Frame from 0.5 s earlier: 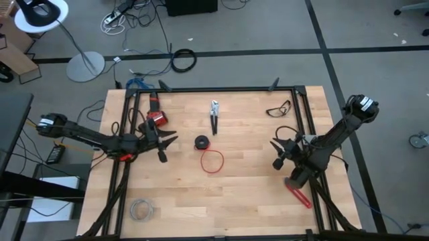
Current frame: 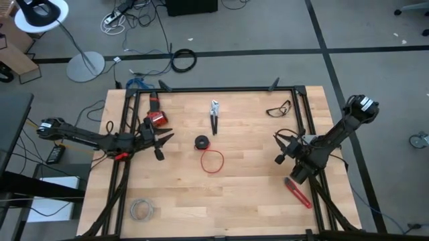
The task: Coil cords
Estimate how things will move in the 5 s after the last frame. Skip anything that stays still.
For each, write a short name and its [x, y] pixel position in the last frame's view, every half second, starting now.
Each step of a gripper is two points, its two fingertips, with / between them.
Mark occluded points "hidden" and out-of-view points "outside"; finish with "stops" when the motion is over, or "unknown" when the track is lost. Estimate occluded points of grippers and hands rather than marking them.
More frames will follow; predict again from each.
robot's left gripper: [173, 130]/[175, 135] [172, 130]/[174, 134] [176, 146]/[176, 151] stops
robot's right gripper: [273, 135]/[275, 133] [274, 140]/[274, 140] [271, 150]/[271, 150] [260, 148]/[261, 148] [256, 141]/[256, 141] [255, 144]/[255, 144] stops

